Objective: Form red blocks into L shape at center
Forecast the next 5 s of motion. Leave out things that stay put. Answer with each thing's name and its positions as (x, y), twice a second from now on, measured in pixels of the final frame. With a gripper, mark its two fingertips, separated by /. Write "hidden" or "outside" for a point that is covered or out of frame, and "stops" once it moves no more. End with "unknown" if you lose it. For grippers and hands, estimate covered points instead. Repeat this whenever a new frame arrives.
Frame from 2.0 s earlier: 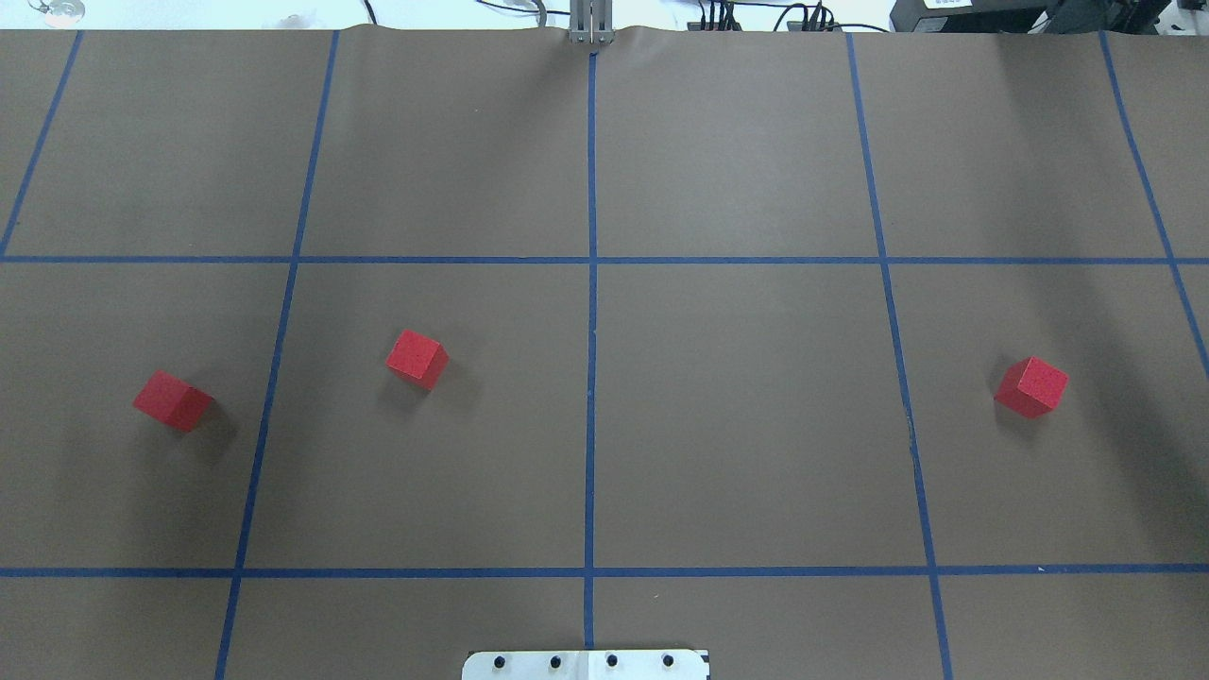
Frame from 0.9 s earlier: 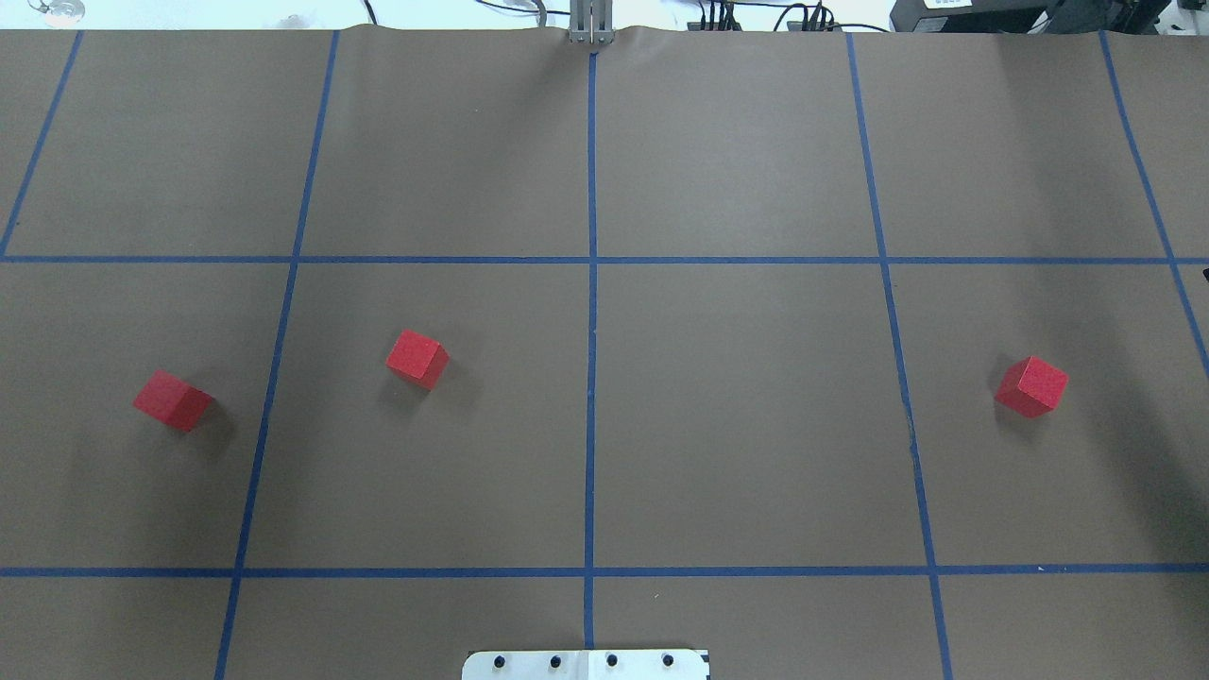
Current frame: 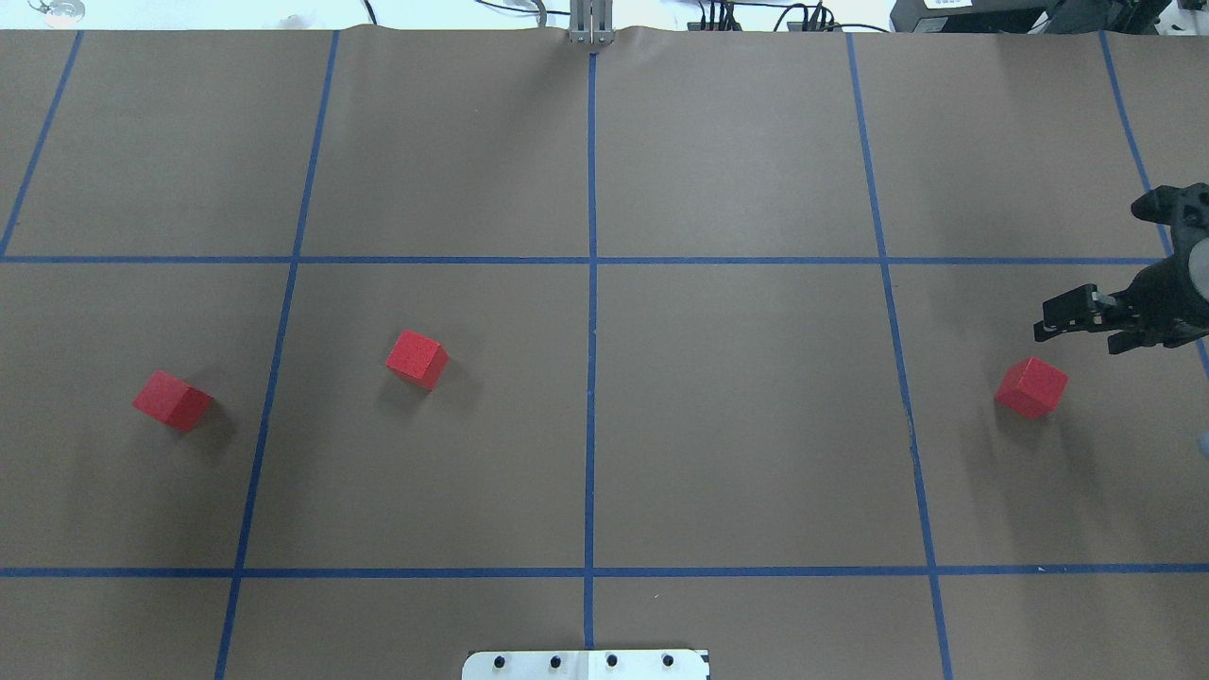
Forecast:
red block: (1031, 387) (1031, 387) (1031, 387) (1031, 387) (1031, 387) (1007, 381) (889, 344) (770, 334) (651, 343) (598, 339) (591, 335)
robot's right gripper: (1050, 332)/(1120, 343) (1008, 347)/(1078, 371) (1008, 363)/(1077, 395) (1014, 371)/(1081, 403) (1013, 375)/(1070, 403) (985, 368)/(1023, 386) (821, 321)/(861, 337) (678, 333)/(721, 344) (602, 343)/(644, 349) (581, 335)/(620, 341) (577, 332)/(616, 337)

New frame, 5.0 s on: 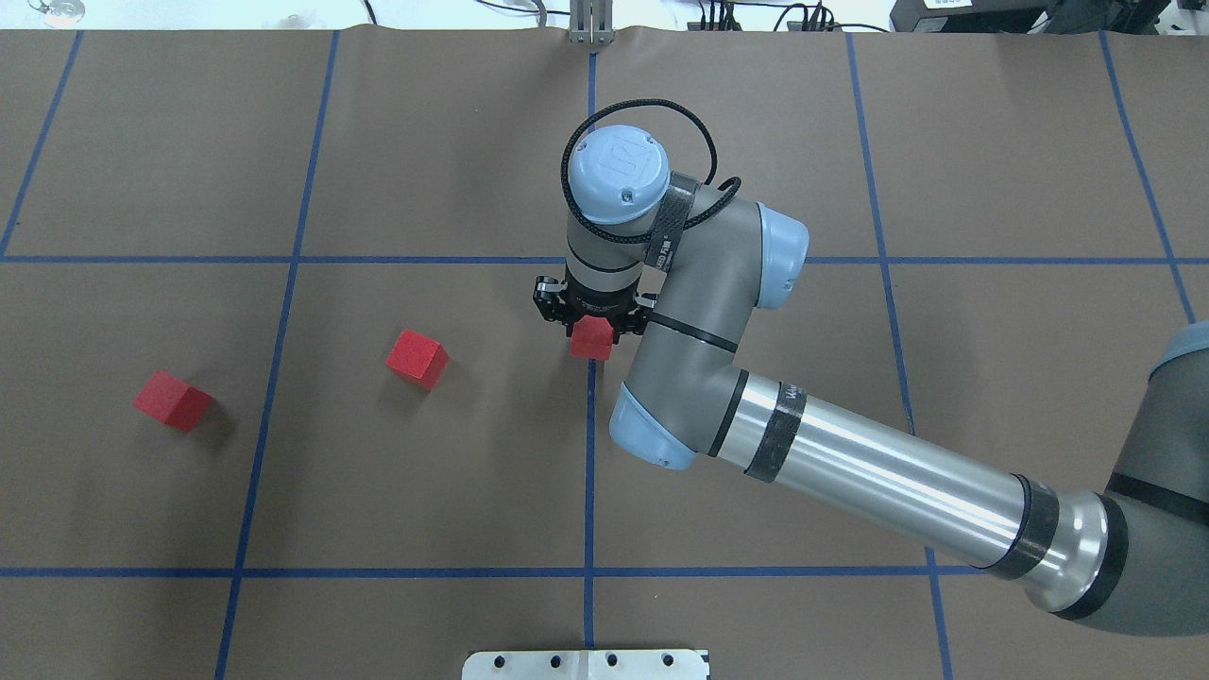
robot's left gripper: outside outside outside outside outside outside (75, 239)/(142, 236) (273, 306)/(340, 321) (359, 347)/(424, 369) (373, 344)/(437, 368) (393, 340)/(456, 364)
robot's right gripper: (577, 332)/(616, 337) (575, 335)/(614, 340) (576, 340)/(615, 344) (578, 344)/(616, 347) (569, 342)/(622, 346) (558, 310)/(630, 318) (716, 311)/(790, 322) (881, 304)/(953, 306) (912, 305)/(983, 304) stops

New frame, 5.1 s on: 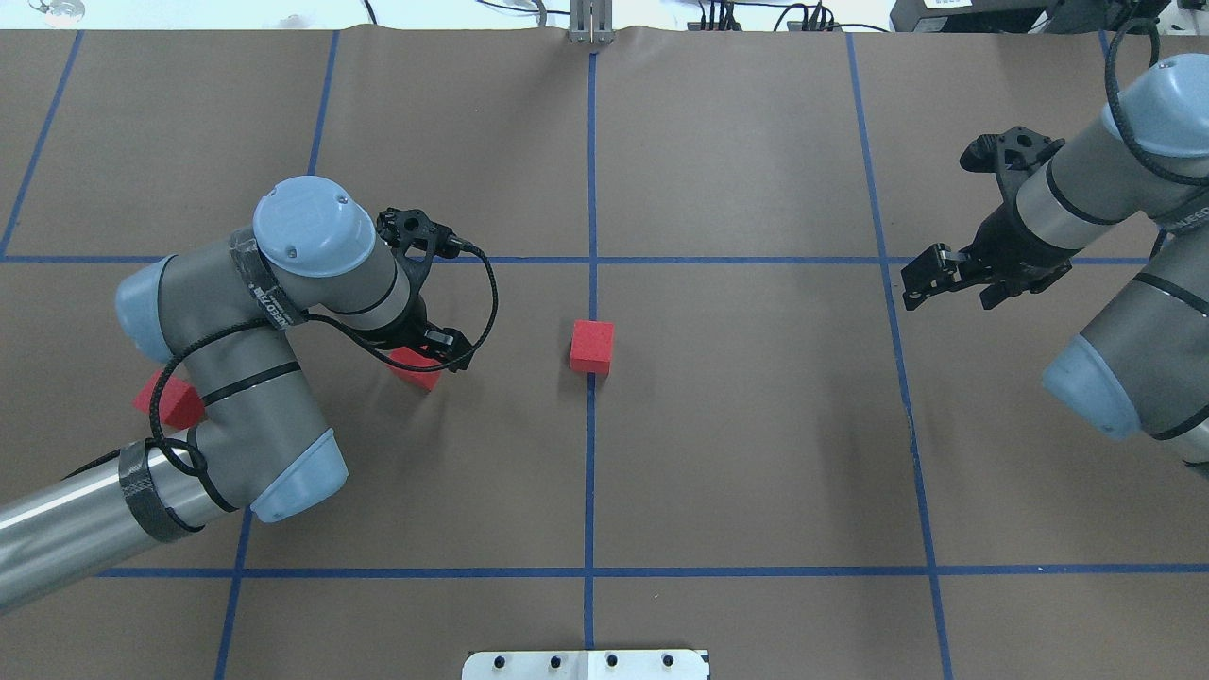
red block: (417, 359) (417, 359) (421, 354) (456, 306) (500, 291) (544, 286) (584, 282) (591, 292) stops
robot's left gripper: (393, 340)/(456, 364) (396, 343)/(452, 364) (407, 341)/(443, 354) (433, 294)/(471, 305) (507, 254)/(547, 261) (550, 256)/(588, 261) (571, 273)/(610, 278) (579, 287)/(618, 293) stops

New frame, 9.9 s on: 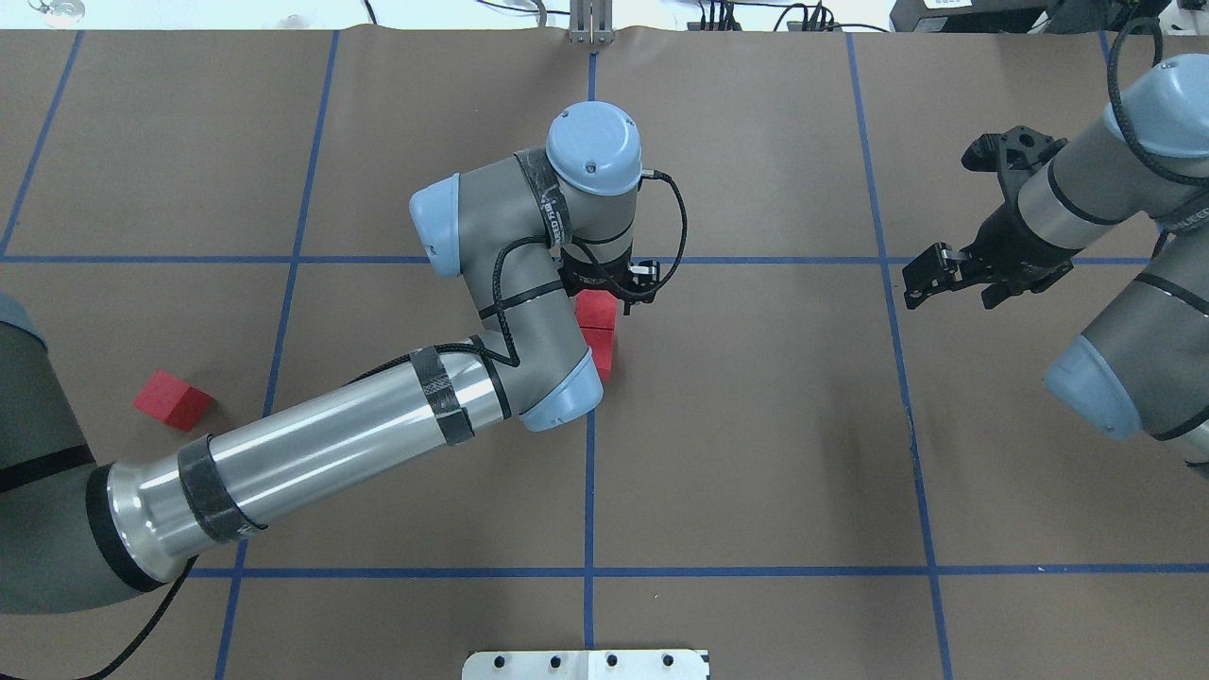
robot's left gripper: (575, 306)/(622, 309) (557, 303)/(625, 308) (465, 325)/(536, 330) (268, 322)/(339, 341) (147, 305)/(209, 337) (131, 313)/(191, 345) (140, 328)/(202, 355) (164, 356)/(223, 381) (163, 362)/(221, 387) (165, 374)/(223, 400) (167, 379)/(220, 403)

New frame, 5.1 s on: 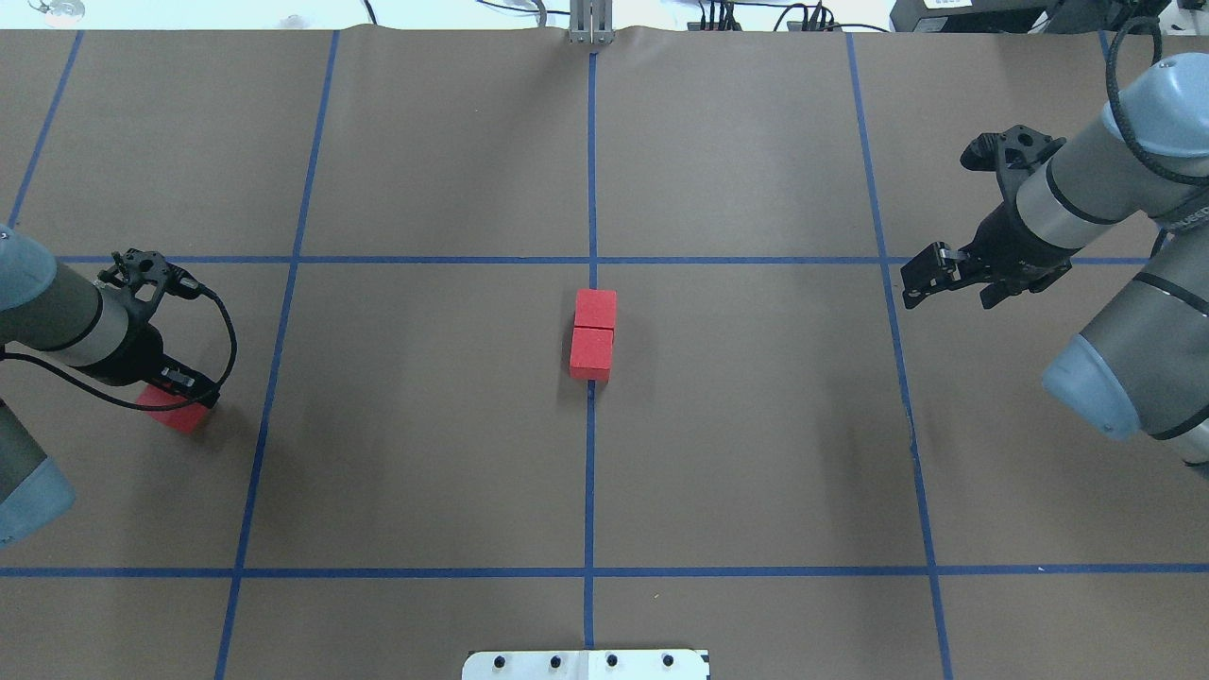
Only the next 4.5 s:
red block: (176, 402) (179, 404) (251, 365) (368, 324) (426, 313) (484, 301) (519, 303) (529, 304) (534, 300) (540, 304)
robot's left gripper: (171, 381)/(218, 402) (181, 384)/(215, 400) (251, 346)/(288, 358) (350, 318)/(393, 312) (431, 304)/(468, 284) (470, 305)/(492, 273) (499, 322)/(509, 286) (514, 324)/(518, 288) (523, 322)/(521, 286) (530, 328)/(528, 291)

